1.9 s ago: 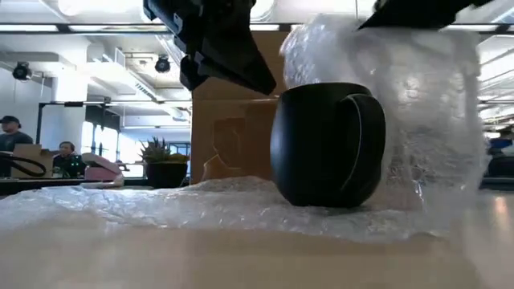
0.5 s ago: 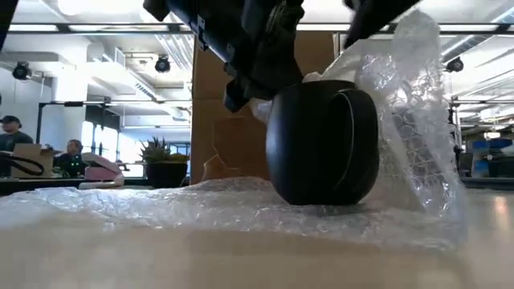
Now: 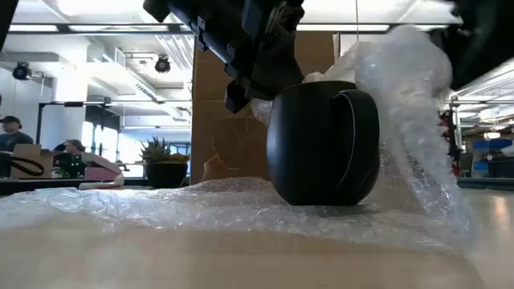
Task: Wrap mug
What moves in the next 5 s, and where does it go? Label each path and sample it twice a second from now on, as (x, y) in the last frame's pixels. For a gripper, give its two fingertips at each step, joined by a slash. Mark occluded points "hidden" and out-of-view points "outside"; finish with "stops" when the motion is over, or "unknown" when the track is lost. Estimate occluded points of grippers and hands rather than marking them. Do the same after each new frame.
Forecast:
black mug: (323, 143) (316, 144) (316, 144) (307, 142) (311, 144) (326, 145) (326, 145) (326, 145) (328, 145) (330, 142) (314, 142)
bubble wrap sheet: (309, 175) (301, 177) (296, 175) (291, 172) (297, 176) (305, 178) (306, 177) (307, 174) (304, 175) (291, 179) (281, 180)
left gripper: (300, 103)/(289, 108) (289, 93)/(278, 100) (298, 81)/(289, 83) (286, 107)/(274, 112) (294, 101)/(283, 105) (293, 98)/(284, 101) (256, 110)/(249, 113) (301, 84)/(291, 91) (291, 95)/(280, 103) (310, 86)/(299, 92) (299, 98)/(288, 104)
right gripper: (440, 83)/(452, 91) (337, 72)/(353, 80) (329, 75)/(341, 80) (345, 64)/(359, 71) (349, 75)/(364, 83) (335, 85)/(348, 91) (331, 85)/(344, 91) (331, 75)/(344, 81) (329, 45)/(342, 52) (321, 83)/(334, 88) (314, 63)/(325, 67)

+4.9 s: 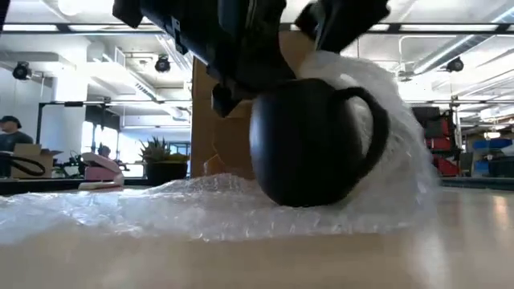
black mug: (315, 142) (311, 141) (323, 144) (324, 144) (320, 144) (308, 144) (233, 144) (230, 144) (232, 144) (237, 143) (240, 144)
bubble wrap sheet: (281, 180) (281, 180) (287, 183) (289, 185) (283, 184) (269, 181) (197, 151) (203, 145) (204, 143) (202, 139) (204, 135)
left gripper: (299, 98)/(288, 104) (299, 98)/(288, 104) (272, 73)/(262, 78) (137, 95)/(128, 99) (17, 160)/(6, 164) (10, 178)/(0, 181) (201, 12)/(191, 19) (223, 82)/(212, 88) (224, 86)/(214, 91) (229, 74)/(219, 80) (219, 78)/(208, 84)
right gripper: (315, 58)/(325, 62) (309, 84)/(323, 90) (329, 72)/(340, 76) (377, 75)/(387, 80) (412, 124)/(425, 131) (398, 140)/(410, 149) (304, 159)/(313, 167) (294, 106)/(304, 114) (287, 72)/(299, 80) (277, 86)/(288, 92) (275, 84)/(287, 91)

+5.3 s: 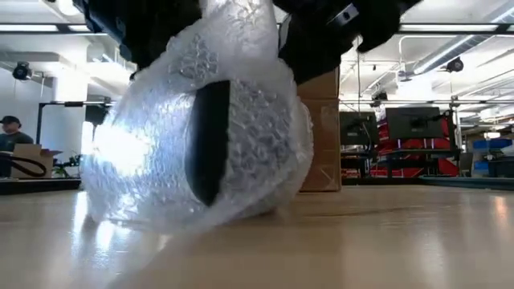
bubble wrap sheet: (205, 133) (216, 133) (224, 134) (222, 135) (219, 136) (218, 135) (218, 135) (219, 135) (224, 138) (227, 137) (234, 136)
left gripper: (213, 80)/(201, 87) (226, 74)/(215, 80) (236, 71)/(225, 78) (229, 85)/(218, 91) (224, 93)/(213, 99) (223, 93)/(212, 99) (223, 93)/(212, 99) (226, 93)/(214, 99) (237, 47)/(226, 53) (233, 77)/(222, 83) (231, 95)/(219, 100)
right gripper: (275, 83)/(286, 90) (272, 84)/(283, 91) (269, 84)/(281, 91) (267, 83)/(280, 90) (268, 65)/(279, 72) (270, 47)/(281, 53) (268, 60)/(280, 66) (271, 61)/(284, 68) (283, 67)/(295, 74) (282, 63)/(295, 70) (280, 62)/(293, 69)

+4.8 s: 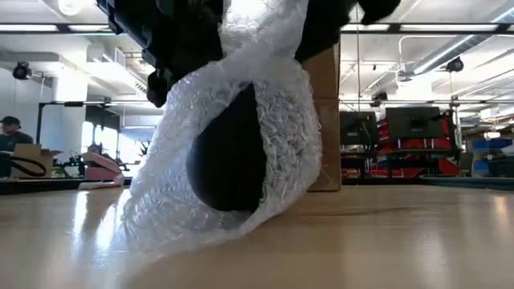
bubble wrap sheet: (230, 136) (239, 135) (243, 137) (247, 139) stops
left gripper: (231, 95)/(220, 100) (230, 95)/(218, 100) (204, 79)/(194, 84) (178, 63)/(169, 67) (194, 68)/(185, 73) (221, 78)/(210, 84) (230, 82)/(220, 88) (230, 82)/(219, 88) (231, 81)/(221, 87) (234, 79)/(223, 85) (236, 78)/(225, 84)
right gripper: (281, 61)/(294, 68) (277, 63)/(292, 71) (272, 71)/(286, 79) (266, 80)/(281, 87) (267, 79)/(282, 85) (270, 75)/(285, 82) (267, 64)/(280, 70) (269, 37)/(282, 43) (275, 35)/(285, 42) (279, 56)/(286, 63) (279, 65)/(288, 72)

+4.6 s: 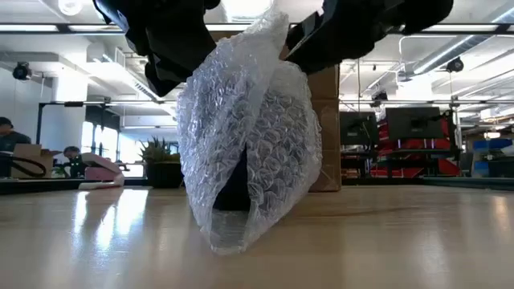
left gripper: (234, 79)/(223, 85) (236, 78)/(225, 84) (238, 77)/(228, 84) (237, 73)/(227, 80) (235, 68)/(226, 75) (245, 68)/(234, 75) (245, 79)/(234, 86) (230, 92)/(219, 98) (225, 85)/(214, 90) (229, 88)/(218, 93) (233, 86)/(222, 92)
right gripper: (278, 56)/(284, 63) (279, 67)/(289, 74) (281, 77)/(293, 84) (282, 81)/(295, 88) (284, 83)/(296, 89) (283, 83)/(296, 90) (275, 68)/(288, 73) (263, 46)/(276, 51) (270, 76)/(283, 83) (274, 74)/(288, 81) (273, 75)/(288, 82)

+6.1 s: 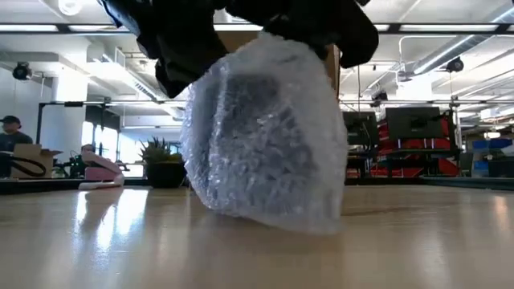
black mug: (256, 141) (257, 141) (258, 141) (259, 141) (249, 144) (245, 145) (239, 144) (230, 142) (225, 142) (244, 139) (254, 138)
bubble wrap sheet: (264, 135) (258, 136) (251, 137) (244, 138) (235, 141) (231, 143) (217, 145) (195, 143) (185, 140) (223, 125) (247, 126)
left gripper: (244, 80)/(233, 87) (246, 77)/(236, 82) (248, 73)/(238, 78) (251, 69)/(241, 73) (241, 81)/(231, 86) (236, 87)/(226, 92) (229, 86)/(218, 91) (221, 84)/(210, 90) (215, 83)/(204, 89) (242, 72)/(231, 78) (246, 70)/(236, 76)
right gripper: (269, 80)/(283, 87) (270, 83)/(284, 90) (272, 87)/(285, 93) (273, 90)/(287, 96) (260, 79)/(276, 87) (265, 79)/(280, 88) (263, 78)/(278, 86) (259, 82)/(273, 90) (257, 85)/(272, 93) (271, 88)/(285, 94) (270, 86)/(284, 92)

